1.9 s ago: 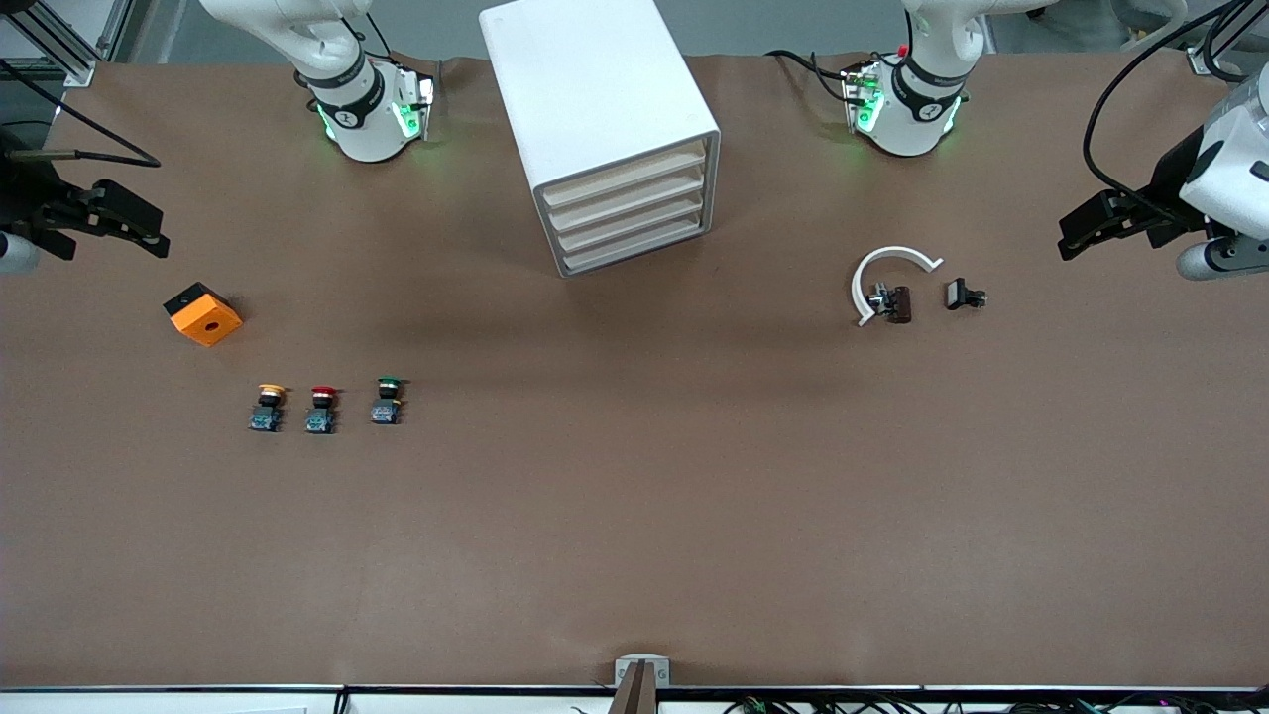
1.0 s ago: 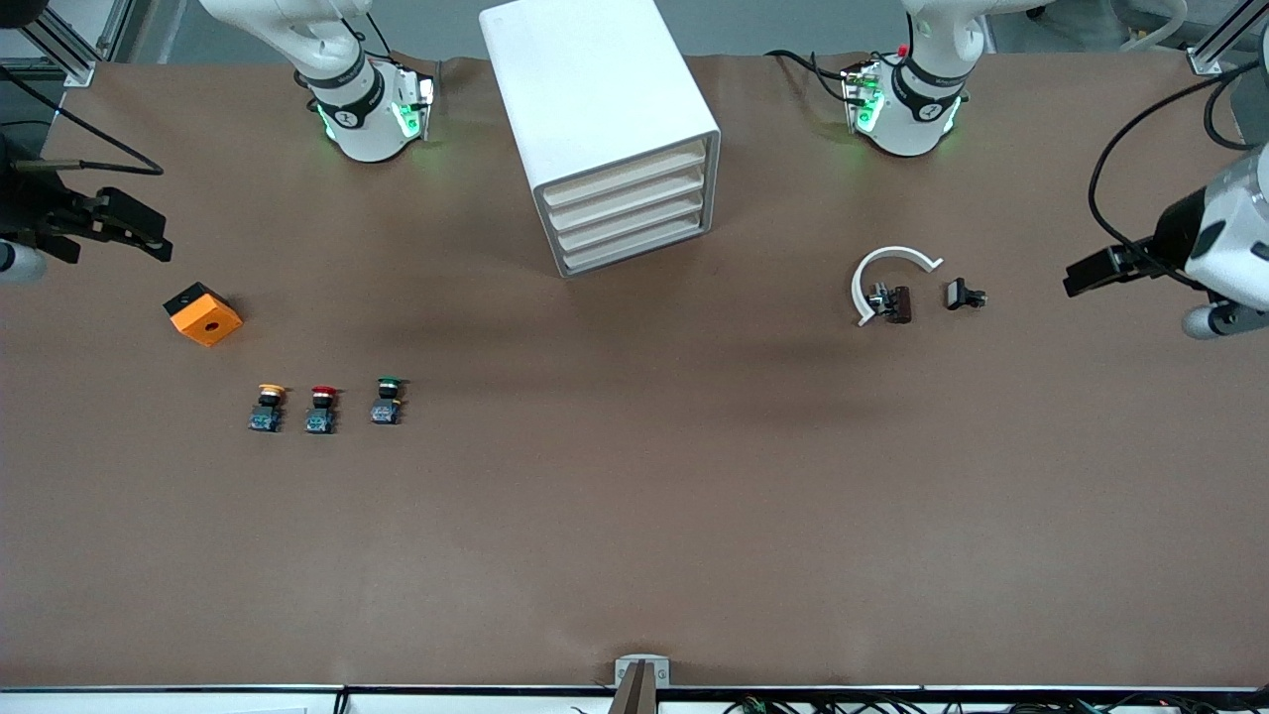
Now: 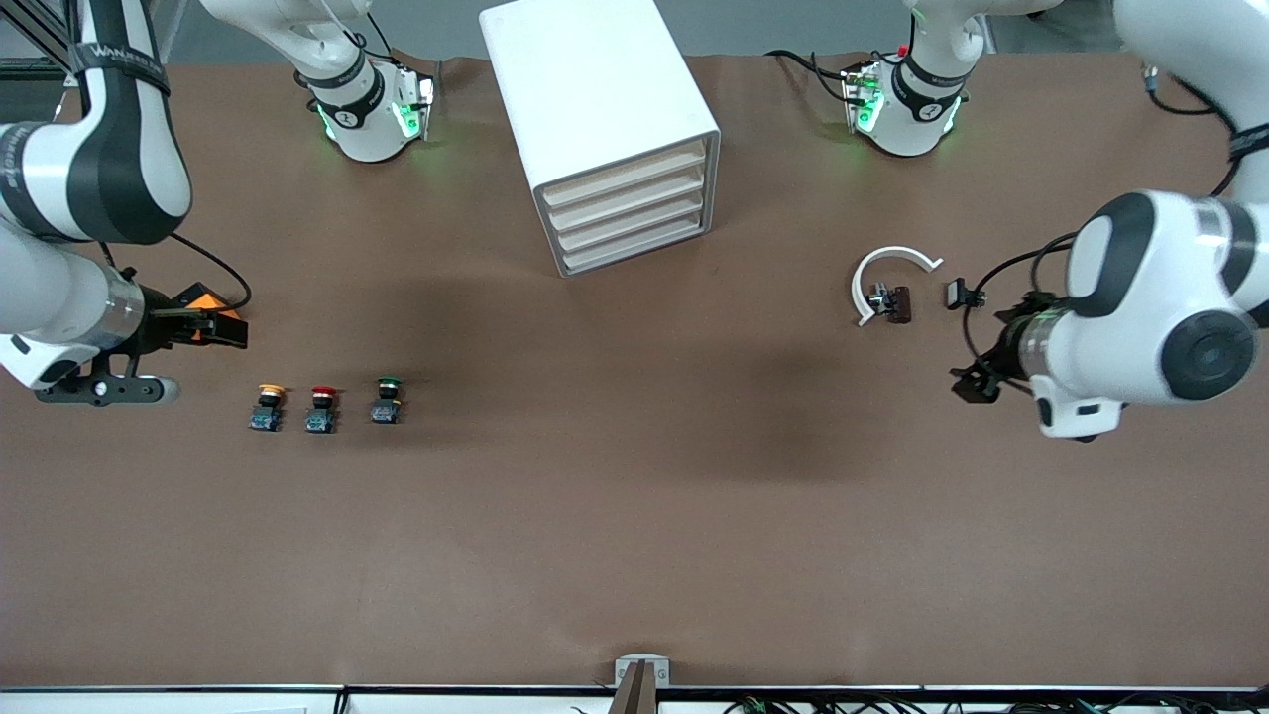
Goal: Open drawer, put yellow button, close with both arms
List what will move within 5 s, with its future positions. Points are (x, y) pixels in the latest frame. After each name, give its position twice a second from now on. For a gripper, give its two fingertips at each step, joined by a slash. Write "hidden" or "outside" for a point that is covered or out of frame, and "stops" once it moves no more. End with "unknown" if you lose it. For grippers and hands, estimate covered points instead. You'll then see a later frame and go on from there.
yellow push button: (268, 409) (268, 409) (268, 409) (268, 409) (268, 409) (268, 409) (264, 412) (255, 418) (242, 406) (230, 370) (247, 329)
robot's left gripper: (955, 373)/(995, 320) (876, 384)/(897, 330) (785, 344)/(800, 292) (734, 304)/(753, 255) (700, 277)/(714, 228) (665, 250)/(672, 202) (650, 233)/(655, 187) (642, 223)/(645, 179) (628, 199)/(632, 163) (623, 184)/(625, 166) (625, 177)/(625, 169)
robot's right gripper: (173, 342)/(242, 342) (187, 369)/(250, 367) (209, 401)/(267, 398) (242, 419)/(294, 415) (238, 416)/(290, 413) (249, 413)/(279, 412) (253, 417)/(275, 416) (245, 428)/(268, 427) (231, 411)/(256, 409) (219, 375)/(246, 372) (235, 334)/(264, 332)

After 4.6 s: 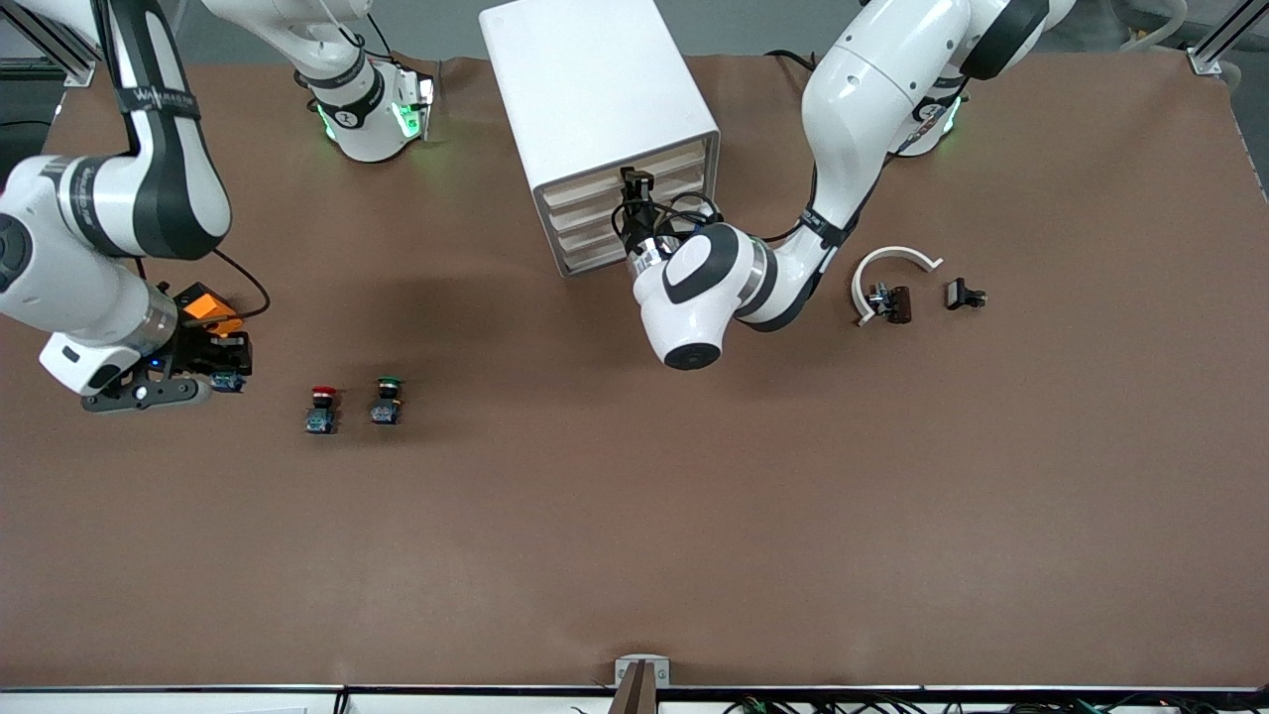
yellow push button: (228, 365) (251, 323) (325, 260) (403, 196) (529, 206) (599, 222) (623, 229) (637, 233) stops
white cabinet drawer: (607, 111) (607, 113) (618, 144) (631, 176) (636, 190) stops
robot's left gripper: (624, 180)/(625, 168) (625, 178)/(625, 170) (645, 215)/(644, 207) (652, 244)/(652, 237) (661, 276)/(659, 254) (696, 338)/(697, 289) (767, 399)/(773, 343) (819, 408)/(833, 349) (859, 419)/(878, 360) (866, 418)/(892, 362) (858, 425)/(890, 372)
robot's right gripper: (218, 371)/(245, 368) (241, 327)/(270, 326) (294, 276)/(325, 280) (409, 227)/(438, 236) (525, 202)/(549, 217) (590, 222)/(608, 240) (628, 219)/(644, 237) (631, 227)/(647, 246) (632, 217)/(661, 250) (610, 202)/(649, 251) (559, 190)/(602, 241)

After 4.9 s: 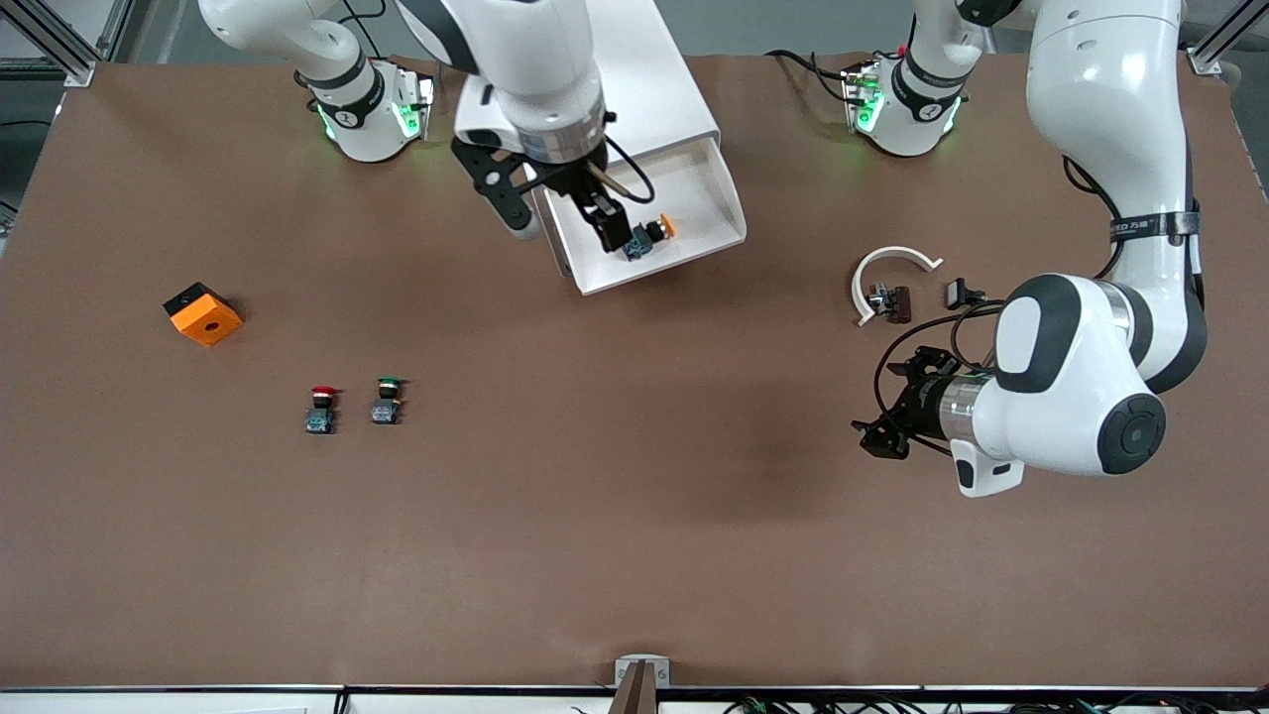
yellow push button: (646, 236) (646, 236) (646, 236) (646, 236) (646, 236) (646, 236) (634, 222) (621, 189) (617, 173) stops
white cabinet drawer: (637, 192) (637, 192) (637, 192) (637, 192) (637, 192) (637, 192) (630, 177) (617, 145) (610, 125) (608, 115) (607, 111)
robot's left gripper: (858, 424)/(889, 371) (831, 427)/(873, 381) (768, 411)/(819, 375) (699, 372)/(753, 347) (657, 323)/(712, 304) (650, 295)/(705, 277) (629, 270)/(684, 254) (613, 236)/(667, 222) (605, 217)/(659, 204) (599, 202)/(653, 188) (599, 200)/(651, 186)
robot's right gripper: (568, 193)/(610, 244) (495, 193)/(547, 241) (389, 225)/(453, 262) (293, 264)/(364, 286) (204, 322)/(279, 326) (171, 363)/(244, 360) (153, 376)/(228, 368) (123, 327)/(205, 316) (122, 320)/(204, 309) (123, 318)/(205, 307) (123, 298)/(203, 287)

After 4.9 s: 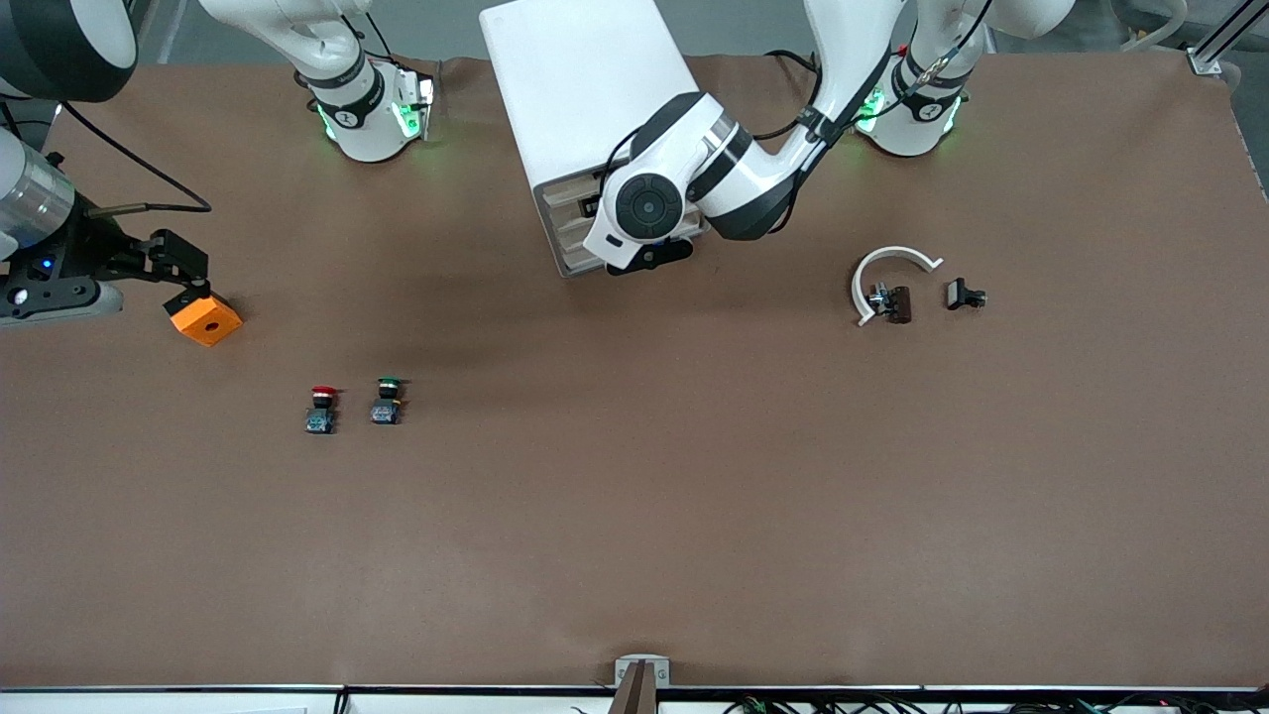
robot's left gripper: (599, 200)/(652, 186) (601, 221)/(654, 205) (705, 342)/(759, 318) (837, 415)/(893, 393) (961, 423)/(1025, 407) (1062, 381)/(1135, 369) (1084, 354)/(1163, 341) (1085, 293)/(1170, 281) (1064, 231)/(1148, 221) (1050, 230)/(1134, 221) (1056, 239)/(1139, 229)
robot's right gripper: (123, 304)/(204, 293) (109, 295)/(193, 284) (79, 279)/(167, 271) (80, 279)/(168, 270) (81, 279)/(169, 270) (77, 276)/(162, 269) (62, 275)/(144, 269) (66, 274)/(148, 268) (57, 272)/(143, 265) stops

